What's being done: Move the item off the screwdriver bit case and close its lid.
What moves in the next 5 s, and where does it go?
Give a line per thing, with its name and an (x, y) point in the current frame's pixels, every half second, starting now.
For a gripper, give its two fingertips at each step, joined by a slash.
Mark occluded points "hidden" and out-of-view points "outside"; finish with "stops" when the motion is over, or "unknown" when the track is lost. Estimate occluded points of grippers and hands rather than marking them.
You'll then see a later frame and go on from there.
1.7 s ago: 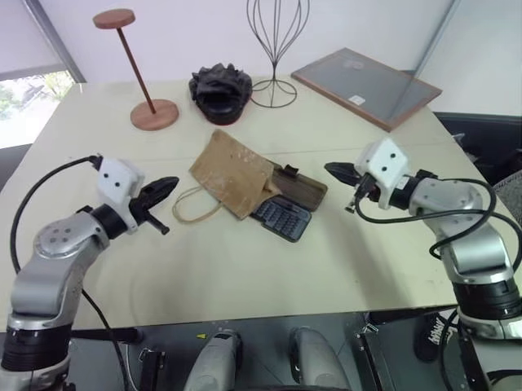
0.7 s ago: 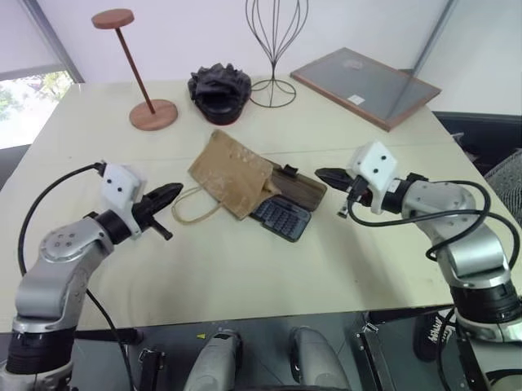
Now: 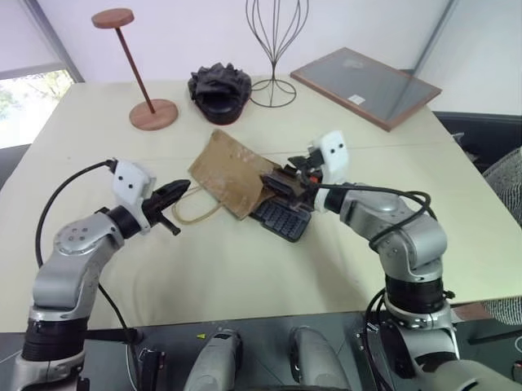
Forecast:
brown paper bag: (231, 174) (229, 173) (244, 158) (350, 118) (425, 153) (436, 170) stops
screwdriver bit case: (272, 198) (272, 198) (272, 198) (272, 198) (266, 197) (264, 197) (264, 197) (264, 197) (264, 195) (253, 206) (241, 218)
left gripper: (189, 181)/(190, 183) (187, 184)/(188, 187) (186, 185)/(187, 187) (191, 180)/(192, 183) (195, 178)/(195, 180) (196, 178)/(196, 181) (199, 177)/(200, 179) (199, 178)/(200, 180) (192, 180)/(193, 183) (189, 176)/(190, 179) (186, 173)/(186, 176)
right gripper: (260, 176)/(289, 159) (254, 177)/(267, 170) (268, 164)/(271, 162) (368, 121)/(370, 119) (430, 151)/(432, 149) (457, 168)/(483, 150) (374, 164)/(402, 137) (302, 172)/(324, 145) (300, 184)/(308, 176) (288, 182)/(291, 180) (271, 183)/(272, 181)

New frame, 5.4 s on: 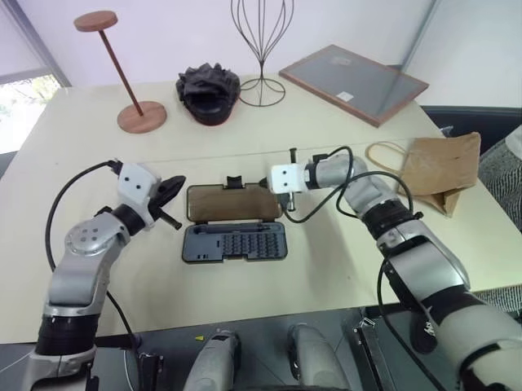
brown paper bag: (437, 171) (437, 171) (437, 171) (435, 170) (436, 170) (437, 171) (437, 171) (428, 169) (425, 168) (429, 169) (433, 170)
screwdriver bit case: (234, 222) (231, 226) (231, 227) (231, 229) (232, 228) (234, 228) (233, 229) (226, 228) (220, 220) (219, 210) (220, 213)
left gripper: (184, 176)/(185, 178) (181, 174)/(182, 177) (181, 176)/(182, 178) (192, 197)/(193, 199) (204, 230)/(205, 232) (207, 241)/(208, 243) (208, 239)/(209, 241) (206, 238)/(206, 241) (203, 233)/(204, 236) (203, 220)/(203, 223) (193, 182)/(194, 184)
right gripper: (259, 184)/(259, 182) (250, 183)/(250, 181) (249, 184)/(248, 179) (260, 185)/(261, 154) (259, 171)/(266, 139) (252, 181)/(260, 153) (244, 199)/(254, 178) (248, 198)/(254, 188) (249, 186)/(251, 184) (248, 174)/(248, 172) (249, 176)/(249, 174)

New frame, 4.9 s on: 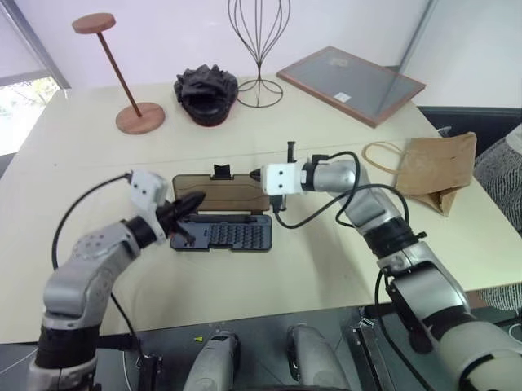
screwdriver bit case: (221, 212) (218, 218) (218, 218) (219, 218) (223, 222) (233, 221) (235, 234) (237, 237) stops
left gripper: (204, 193)/(205, 195) (151, 138)/(152, 140) (161, 167)/(161, 172) (181, 188)/(182, 195) (187, 191)/(187, 195) (184, 196)/(185, 199) (189, 217)/(190, 219) (197, 215)/(197, 218) (214, 191)/(214, 193) (237, 200)/(237, 202) (245, 209)/(245, 212)
right gripper: (250, 175)/(250, 173) (245, 180)/(245, 178) (246, 180)/(245, 177) (247, 181)/(246, 176) (247, 195)/(248, 156) (292, 170)/(303, 131) (304, 180)/(318, 143) (290, 197)/(300, 173) (263, 220)/(266, 216) (240, 274)/(241, 271) (238, 259)/(240, 257)

